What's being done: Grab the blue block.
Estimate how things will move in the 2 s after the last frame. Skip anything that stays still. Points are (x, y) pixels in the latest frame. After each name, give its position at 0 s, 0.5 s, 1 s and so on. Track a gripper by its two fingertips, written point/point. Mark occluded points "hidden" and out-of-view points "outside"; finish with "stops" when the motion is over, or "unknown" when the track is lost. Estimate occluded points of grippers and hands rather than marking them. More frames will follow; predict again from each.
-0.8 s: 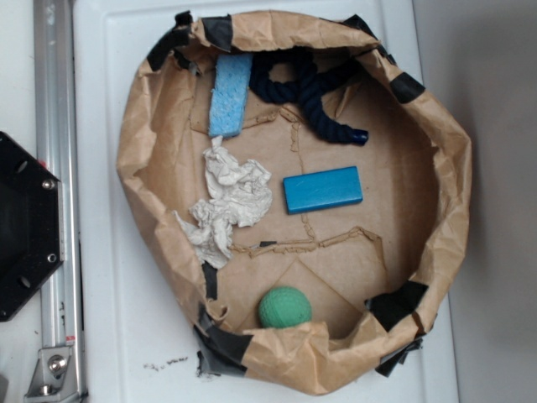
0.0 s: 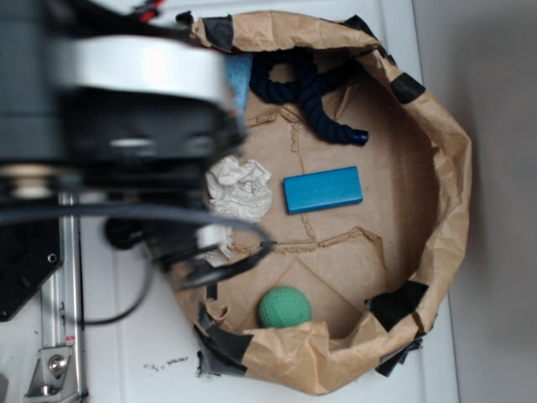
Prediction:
blue block: (322, 190) (322, 190) (322, 190) (289, 202) (311, 176)
crumpled white paper: (225, 202) (225, 202) (225, 202) (213, 207) (222, 202)
robot's right gripper: (147, 122)/(173, 235) (333, 138)/(350, 222) (336, 151)/(353, 220) (308, 169)/(321, 220) (333, 150)/(349, 217)

